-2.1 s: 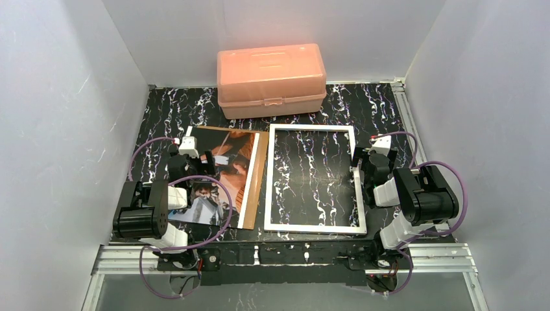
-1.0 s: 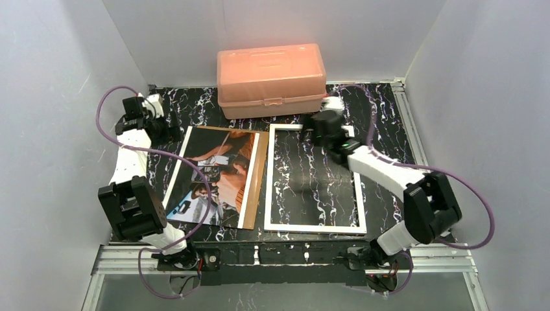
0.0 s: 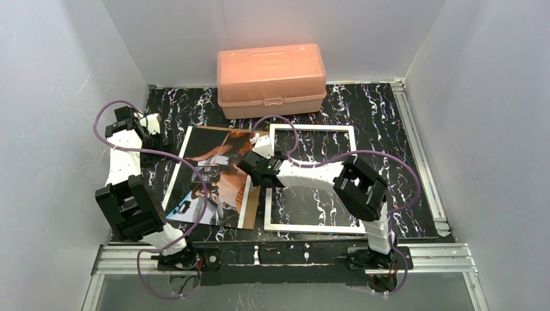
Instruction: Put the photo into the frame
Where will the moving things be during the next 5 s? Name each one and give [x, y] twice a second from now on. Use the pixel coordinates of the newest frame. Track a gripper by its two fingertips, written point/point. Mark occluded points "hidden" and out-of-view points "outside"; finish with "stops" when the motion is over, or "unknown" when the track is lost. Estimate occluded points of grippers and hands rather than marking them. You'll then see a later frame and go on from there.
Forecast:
white and wood picture frame: [314, 178] [314, 178] [313, 174] [288, 153] [250, 137] [233, 134] [229, 133] [245, 134] [291, 159] [271, 140] [247, 120]
robot's left gripper: [154, 166]/[179, 161] [156, 165]/[181, 159] [168, 163]/[193, 160] [185, 164]/[206, 158] [213, 160]/[231, 154] [228, 155]/[242, 147] [233, 158]/[236, 156] [227, 159]/[230, 158] [225, 158]/[226, 157] [223, 165]/[238, 160] [232, 157]/[243, 150]
robot's right gripper: [261, 177]/[279, 173] [268, 178]/[274, 177] [267, 175]/[273, 174] [255, 146]/[261, 146] [230, 122]/[234, 124] [222, 110]/[224, 114] [220, 110]/[221, 114] [257, 106]/[258, 110] [275, 133]/[279, 138] [264, 109]/[265, 111] [251, 91]/[251, 94]

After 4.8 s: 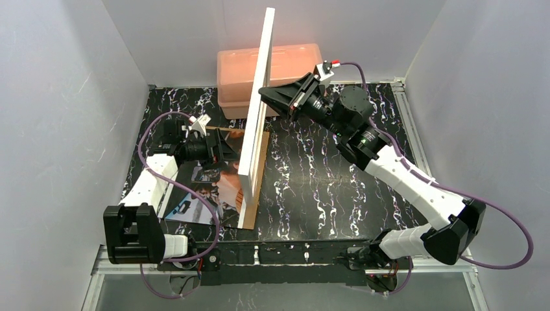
white and wood picture frame: [257, 121] [233, 119] [230, 118] [243, 125] [256, 140] [276, 157] [302, 170] [304, 169] [309, 177] stops
robot's left gripper: [227, 164]/[241, 157] [239, 155]/[247, 146] [242, 150]/[244, 148] [225, 148]/[228, 146] [220, 151]/[223, 150] [234, 170]/[242, 168] [236, 171]/[244, 170] [223, 161]/[234, 162] [204, 157]/[215, 156] [199, 161]/[211, 159] [193, 165]/[204, 163]
robot's right gripper: [259, 91]/[259, 94] [236, 90]/[236, 93] [233, 89]/[232, 92] [259, 98]/[262, 110] [284, 118]/[289, 121] [312, 144]/[318, 146] [328, 146]/[333, 148] [338, 147]/[344, 149] [351, 158]/[358, 159] [351, 163]/[361, 163] [358, 168]/[367, 168]

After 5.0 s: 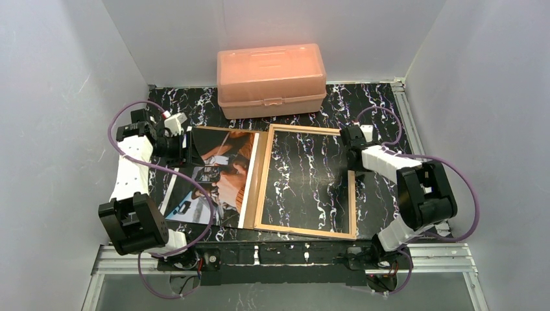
robot's left gripper: [192, 166]/[204, 164] [186, 169]/[198, 166] [176, 169]/[189, 166] [166, 174]/[183, 170] [157, 177]/[177, 172] [153, 173]/[172, 169] [156, 175]/[173, 172] [171, 174]/[180, 173] [176, 174]/[180, 173] [183, 175]/[185, 175] [184, 175]/[186, 175]
robot's right gripper: [358, 168]/[367, 169] [355, 157]/[366, 159] [348, 173]/[359, 176] [349, 162]/[361, 165] [272, 149]/[289, 148] [242, 182]/[259, 178] [249, 180]/[266, 178] [245, 179]/[263, 180] stops

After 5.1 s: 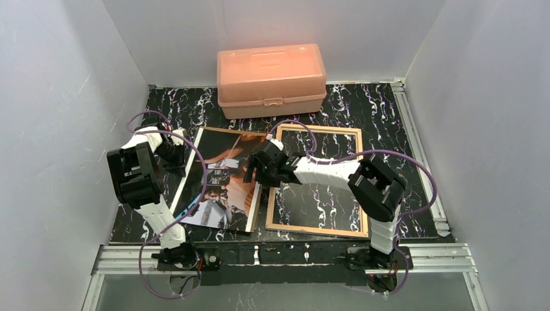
robot's right gripper: [244, 181]/[262, 184] [248, 197]/[266, 201] [247, 202]/[265, 206] [245, 205]/[263, 209] [244, 204]/[262, 209] [242, 198]/[259, 203] [239, 194]/[250, 202] [234, 180]/[241, 189] [236, 179]/[244, 187] [247, 172]/[253, 179] [247, 180]/[251, 186]

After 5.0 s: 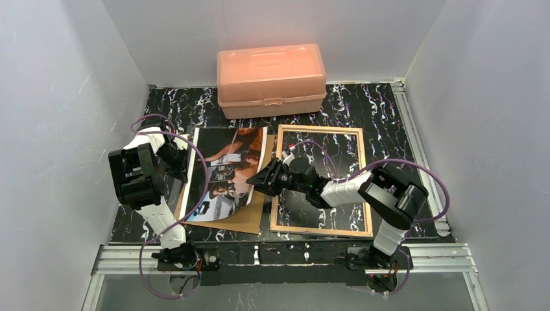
printed photo: [224, 174] [224, 174] [224, 174] [224, 174] [223, 174] [221, 172] [220, 172] [222, 172] [224, 172] [226, 165] [234, 158]
robot's left gripper: [186, 181]/[187, 181] [184, 176]/[185, 176] [184, 177]/[184, 177] [179, 179]/[180, 179] [180, 179]/[180, 179] [180, 179]/[180, 179] [182, 180]/[183, 180] [183, 181]/[184, 181] [178, 178]/[179, 178] [167, 178]/[175, 176] [164, 180]/[176, 176]
robot's right gripper: [247, 180]/[251, 186] [254, 187]/[255, 188] [257, 191]/[257, 191] [259, 192]/[259, 192] [254, 194]/[259, 198] [243, 190]/[249, 196] [226, 184]/[234, 190] [229, 188]/[238, 194] [235, 187]/[239, 192] [244, 183]/[244, 183] [248, 169]/[248, 169]

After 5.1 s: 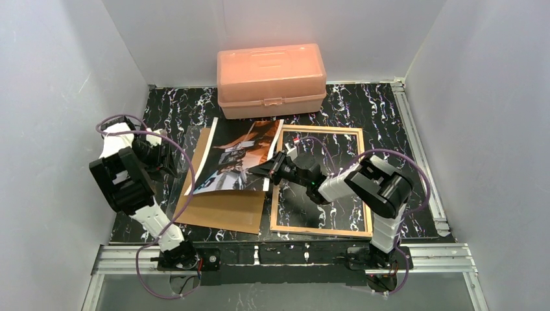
printed photo: [235, 157] [238, 164] [237, 168] stops
robot's left gripper: [165, 181]/[177, 177] [170, 179]/[182, 174] [180, 173]/[183, 171] [182, 169]/[185, 167] [168, 173]/[176, 168] [169, 182]/[184, 171] [170, 181]/[184, 170] [176, 182]/[192, 174] [180, 180]/[193, 174] [184, 174]/[192, 170] [188, 172]/[192, 169]
robot's right gripper: [249, 169]/[249, 169] [257, 185]/[257, 185] [257, 191]/[259, 192] [254, 193]/[262, 195] [258, 178]/[277, 175] [240, 204]/[255, 198] [240, 201]/[251, 198] [240, 199]/[248, 197] [239, 200]/[246, 198] stops

